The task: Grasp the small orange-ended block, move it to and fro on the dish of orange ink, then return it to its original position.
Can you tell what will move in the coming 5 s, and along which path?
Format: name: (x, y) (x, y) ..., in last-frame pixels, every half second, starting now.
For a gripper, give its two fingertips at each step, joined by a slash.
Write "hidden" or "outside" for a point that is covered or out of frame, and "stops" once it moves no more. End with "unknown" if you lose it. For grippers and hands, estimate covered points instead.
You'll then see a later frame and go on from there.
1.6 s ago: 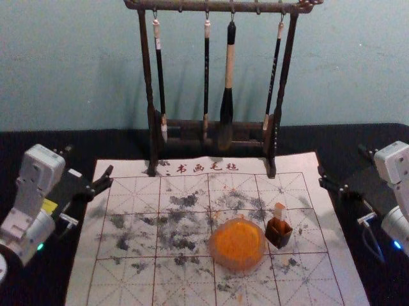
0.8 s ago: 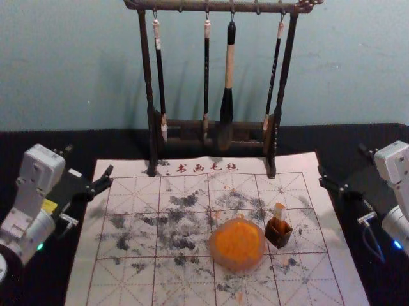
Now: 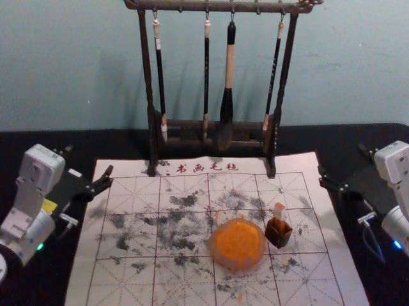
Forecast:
robot's right gripper: (322, 166)/(359, 146) (322, 166)/(359, 146) (321, 165)/(358, 145) (303, 182)/(337, 158) (280, 198)/(311, 177) (269, 211)/(298, 191) (265, 213)/(293, 193) (265, 213)/(293, 193) (270, 208)/(288, 196) (278, 204)/(283, 201) (279, 204)/(282, 202)

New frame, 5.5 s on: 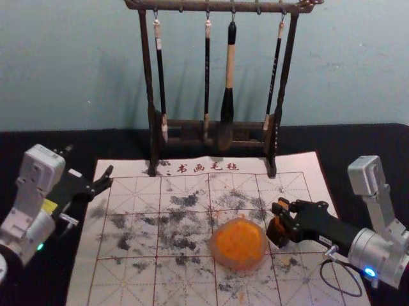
small orange-ended block: (280, 217) (281, 203) (262, 192) (244, 219) (235, 237) (231, 238) (229, 235) (234, 227) (242, 221) (248, 225) (246, 233)
robot's right gripper: (276, 204)/(279, 201) (277, 188)/(280, 185) (258, 177)/(261, 174) (239, 204)/(242, 201) (229, 223)/(231, 219) (225, 225)/(227, 221) (224, 222)/(226, 219) (227, 214)/(230, 211) (237, 207)/(240, 203) (246, 211)/(249, 207) (244, 220)/(246, 217)

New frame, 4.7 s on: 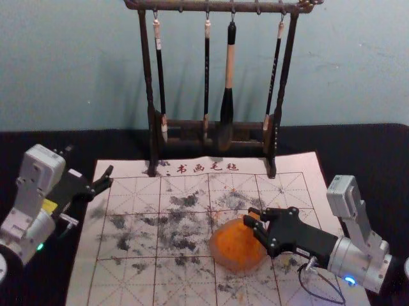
small orange-ended block: (251, 229) (243, 235) (243, 231) (242, 227) (243, 224) (249, 226) (244, 237) (239, 237) (241, 236) (243, 234) (245, 233)
robot's right gripper: (247, 216)/(249, 212) (240, 222)/(242, 219) (231, 225)/(234, 221) (232, 217)/(234, 214) (240, 210)/(242, 206) (249, 211)/(251, 208) (239, 224)/(242, 220) (234, 226)/(236, 223) (241, 211)/(244, 208) (250, 209)/(252, 206) (239, 222)/(241, 219)

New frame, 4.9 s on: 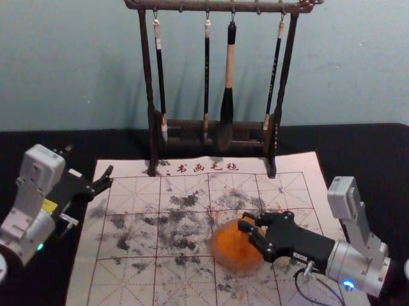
small orange-ended block: (245, 233) (245, 230) (244, 226) (246, 224) (249, 228) (256, 218) (276, 200) (288, 202) (285, 214) (282, 219) (280, 224)
robot's right gripper: (242, 219)/(244, 216) (231, 226)/(233, 222) (233, 214)/(235, 210) (242, 210)/(245, 207) (246, 217)/(248, 214) (250, 205)/(253, 201) (279, 180)/(282, 177) (287, 187)/(290, 184) (282, 201)/(285, 198) (278, 209)/(281, 206) (276, 212)/(279, 210)

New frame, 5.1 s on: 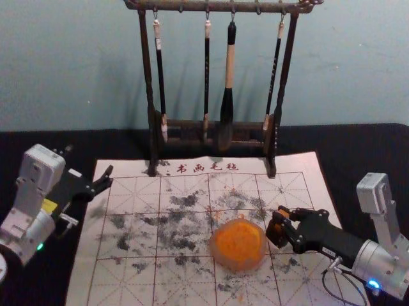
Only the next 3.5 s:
robot's right gripper: (277, 212)/(279, 210) (276, 212)/(280, 208) (268, 217)/(284, 201) (264, 221)/(290, 197) (291, 181)/(323, 163) (314, 200)/(350, 187) (316, 203)/(352, 192) (316, 203)/(352, 192)

